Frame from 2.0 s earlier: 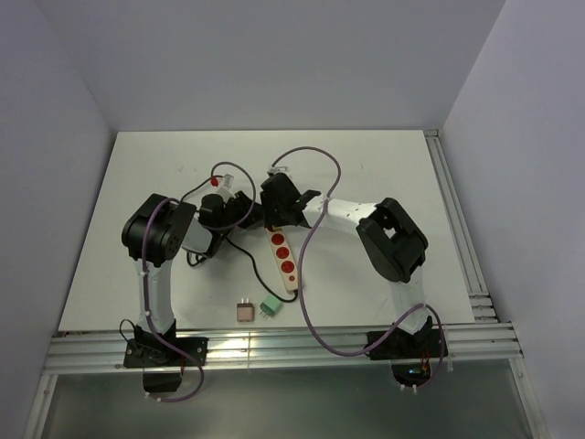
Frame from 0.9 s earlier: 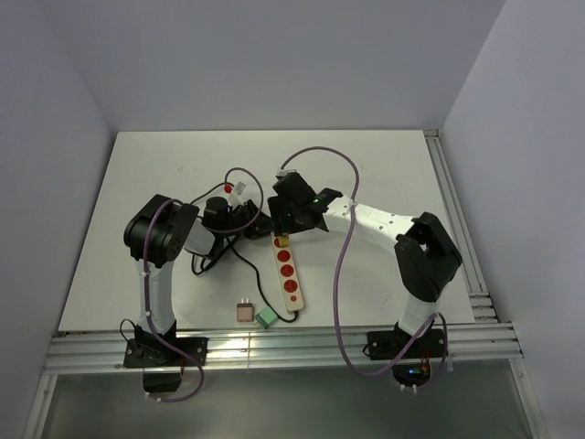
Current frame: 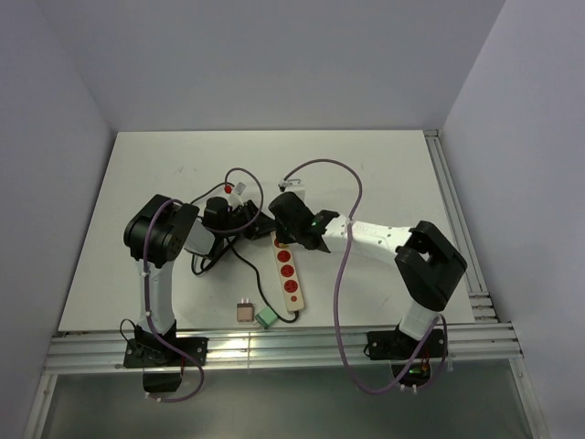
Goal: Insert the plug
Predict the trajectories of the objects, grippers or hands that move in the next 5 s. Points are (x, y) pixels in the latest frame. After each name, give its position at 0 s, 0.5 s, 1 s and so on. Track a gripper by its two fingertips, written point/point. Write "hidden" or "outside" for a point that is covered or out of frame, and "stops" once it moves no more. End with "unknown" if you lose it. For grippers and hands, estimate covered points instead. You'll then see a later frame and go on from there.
robot's left gripper: (278, 229)/(281, 226) (278, 228)/(281, 226) (277, 228)/(281, 225) (268, 220)/(273, 215) (262, 190)/(266, 186) (234, 201)/(242, 196) (246, 269)/(257, 268) (261, 309)/(276, 312) (260, 308)/(277, 311) (258, 314)/(274, 317) (259, 317)/(278, 322)
robot's right gripper: (279, 238)/(286, 237) (279, 238)/(286, 238) (277, 235)/(285, 236) (277, 232)/(285, 231) (277, 233)/(294, 231) (284, 222)/(307, 219) (308, 248)/(330, 247) (319, 258)/(341, 258) (322, 265)/(342, 264) stops

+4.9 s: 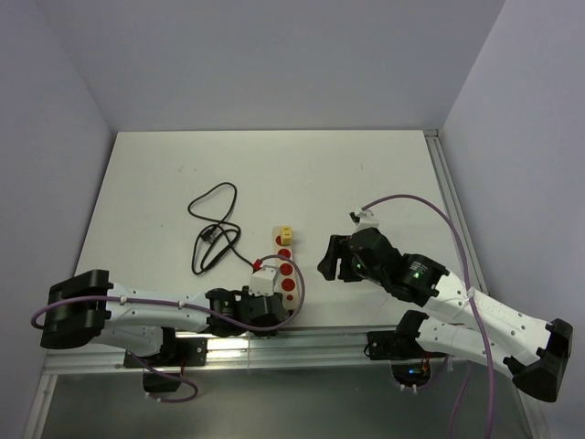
green plug: hidden hidden hidden (286, 298) hidden (287, 290) (292, 272) hidden hidden hidden hidden
robot's left gripper: (261, 317)/(279, 321) (256, 318)/(276, 323) (260, 321)/(273, 325) (276, 296)/(289, 304) (287, 289)/(298, 299) (287, 288)/(297, 299) (260, 260)/(282, 270) (237, 235)/(254, 230) (257, 225)/(270, 219) (265, 226)/(277, 221) (270, 228)/(280, 223)
robot's right gripper: (319, 265)/(339, 265) (318, 266)/(339, 265) (317, 267)/(337, 266) (294, 283)/(309, 281) (288, 292)/(300, 291) (287, 295)/(292, 294) (292, 270)/(300, 270) (288, 247)/(296, 247) (288, 246)/(297, 245) (285, 248)/(294, 248) (282, 248)/(291, 246)

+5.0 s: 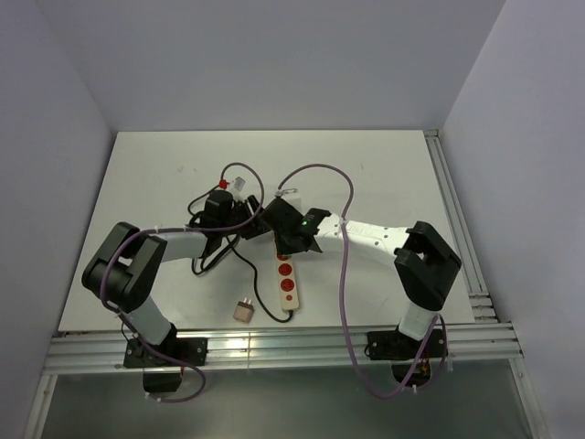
robot's left gripper: (270, 228)/(280, 223) (272, 228)/(281, 223) (272, 228)/(281, 223) (273, 228)/(281, 223) (268, 220)/(279, 214) (237, 217)/(259, 207) (233, 277)/(257, 266) (245, 305)/(275, 297) (227, 304)/(257, 293) (225, 308)/(253, 300) (231, 308)/(256, 302)
robot's right gripper: (282, 248)/(291, 246) (282, 252)/(291, 251) (283, 253)/(291, 252) (283, 254)/(291, 253) (282, 252)/(290, 251) (275, 256)/(295, 254) (284, 253)/(308, 250) (299, 260)/(323, 256) (303, 265)/(326, 261) stops

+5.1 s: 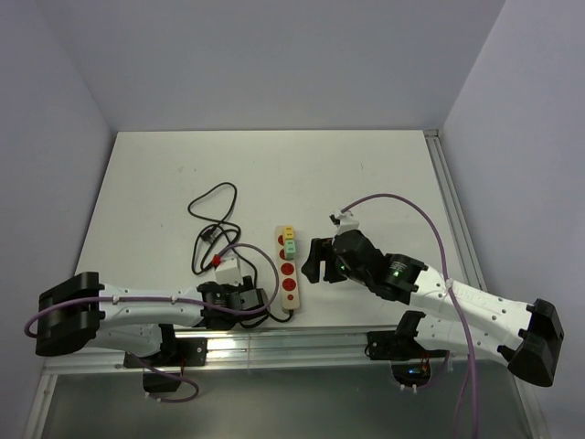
pink plug: hidden hidden (276, 244) (279, 243) (281, 238) (281, 233) hidden hidden (297, 266) stops
robot's left gripper: (234, 308)/(253, 303) (247, 287)/(261, 282) (270, 240)/(278, 231) (276, 242)/(280, 230) (280, 240)/(282, 227) (276, 240)/(279, 219) (234, 224)/(250, 205) (246, 250)/(266, 240) (258, 263)/(277, 256) (261, 267)/(278, 260) (257, 274)/(272, 268)
robot's right gripper: (303, 268)/(325, 264) (302, 266)/(323, 262) (282, 257)/(298, 249) (270, 255)/(286, 246) (271, 244)/(285, 239) (272, 236)/(281, 234) (293, 246)/(302, 245) (296, 267)/(304, 265) (289, 268)/(298, 266) stops

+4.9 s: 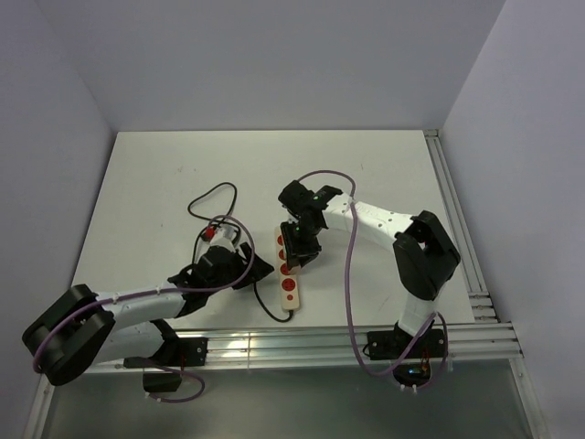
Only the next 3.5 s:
robot's left gripper: (256, 273)/(272, 267) (272, 270)/(283, 266) (261, 275)/(271, 271) (269, 273)/(276, 270) (267, 276)/(274, 273) (256, 276)/(268, 271) (245, 275)/(258, 270) (242, 275)/(259, 268)
robot's right gripper: (290, 267)/(298, 266) (289, 266)/(298, 265) (287, 268)/(295, 267) (286, 269)/(295, 267) (286, 271)/(295, 270) (285, 268)/(294, 266) (271, 263)/(295, 259) (286, 264)/(316, 261)

